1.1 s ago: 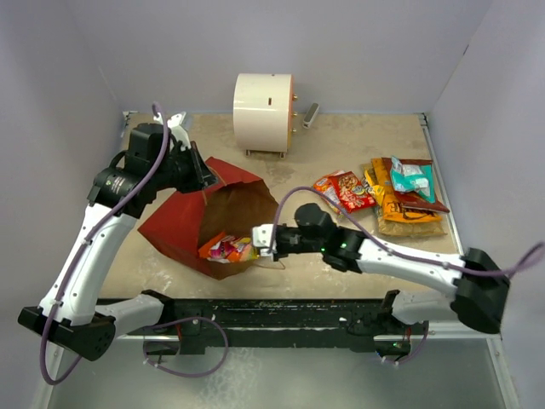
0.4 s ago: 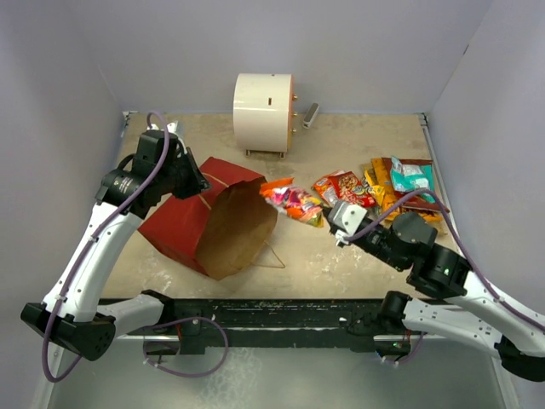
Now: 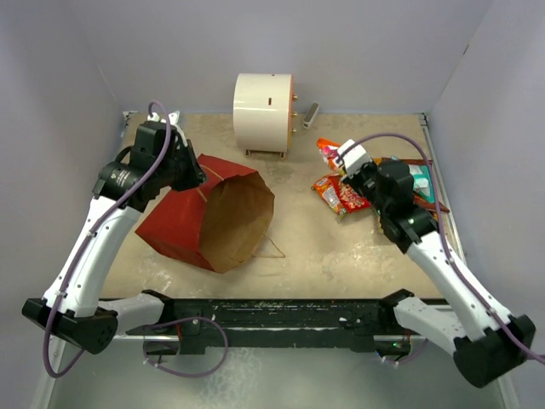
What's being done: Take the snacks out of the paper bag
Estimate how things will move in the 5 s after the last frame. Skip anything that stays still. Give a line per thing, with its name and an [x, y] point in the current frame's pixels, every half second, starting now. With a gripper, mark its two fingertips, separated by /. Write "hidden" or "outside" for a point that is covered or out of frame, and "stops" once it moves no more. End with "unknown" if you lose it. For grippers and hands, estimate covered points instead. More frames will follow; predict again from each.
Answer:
red paper bag: [207, 213] [208, 214] [209, 215] [209, 216] [212, 216] [262, 208] [275, 208] [277, 210] stops
orange and pink candy packet: [337, 158] [346, 174] [350, 183] [351, 188] stops
robot's left gripper: [208, 177]/[208, 177] [211, 179]/[211, 179] [216, 181]/[216, 181] [216, 180]/[216, 180] [229, 177]/[229, 177] [263, 136]/[263, 136] [249, 181]/[249, 181] [229, 182]/[245, 173] [188, 189]/[217, 176] [96, 136]/[133, 131] [92, 128]/[132, 125]
robot's right gripper: [353, 165]/[353, 165] [359, 173]/[359, 173] [358, 189]/[358, 189] [351, 209]/[358, 198] [341, 187]/[367, 169] [340, 161]/[371, 159] [345, 148]/[377, 150] [342, 148]/[373, 148] [342, 149]/[374, 149] [382, 124]/[420, 122] [414, 117]/[456, 121]

